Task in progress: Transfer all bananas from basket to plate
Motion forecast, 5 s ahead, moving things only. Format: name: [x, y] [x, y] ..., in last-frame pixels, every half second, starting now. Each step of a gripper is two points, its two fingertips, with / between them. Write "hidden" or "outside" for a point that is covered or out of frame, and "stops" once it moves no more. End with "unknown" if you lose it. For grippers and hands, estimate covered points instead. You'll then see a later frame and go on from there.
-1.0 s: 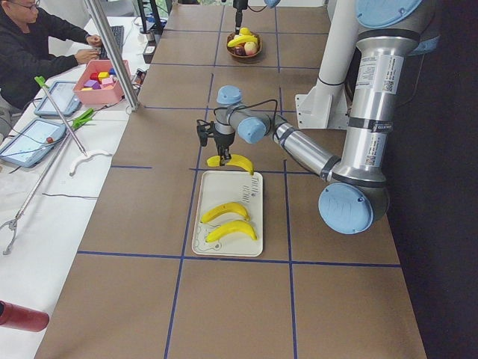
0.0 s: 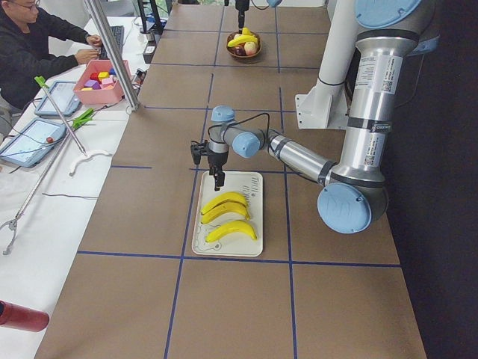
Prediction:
yellow banana: [243, 40] [243, 40] [243, 40] [242, 38] [242, 34] [241, 31] [243, 40] [246, 56] [249, 66] stops
robot's left gripper: [216, 189]/[212, 174] [215, 182]/[210, 168] [214, 181]/[210, 166] [214, 179]/[209, 164] [214, 178]/[209, 163] [214, 175]/[210, 161] [218, 141]/[214, 127] [224, 101]/[217, 83] [232, 77]/[224, 60] [239, 72]/[230, 55] [239, 69]/[235, 59]
robot's right gripper: [242, 33]/[241, 26] [246, 33]/[245, 25] [246, 40]/[245, 31] [247, 41]/[246, 33] [247, 40]/[246, 36] [247, 31]/[246, 28] [237, 42]/[237, 40] [244, 60]/[243, 61] [251, 64]/[250, 65] stops

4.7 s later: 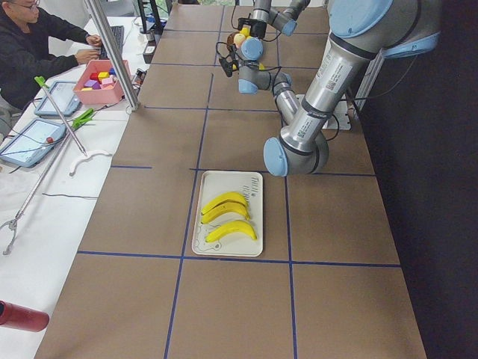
yellow banana: [249, 65] [246, 66] [242, 67] [235, 83] [228, 117] [229, 157] [231, 185] [232, 191] stops
robot's left gripper: [240, 72]/[232, 56] [239, 68]/[235, 61] [235, 68]/[232, 62] [223, 79]/[220, 73] [215, 122]/[212, 116] [219, 165]/[217, 159] [222, 181]/[220, 172] [220, 186]/[218, 169] [203, 208]/[207, 188] [210, 253]/[214, 227] [217, 267]/[220, 239]
robot's right gripper: [252, 63]/[251, 64] [252, 63]/[251, 64] [251, 58]/[251, 62] [250, 54]/[251, 59] [239, 40]/[240, 44] [232, 40]/[232, 38] [233, 36]/[233, 32] [232, 26]/[230, 19] [238, 8]/[235, 2] [240, 4]/outside [240, 1]/outside

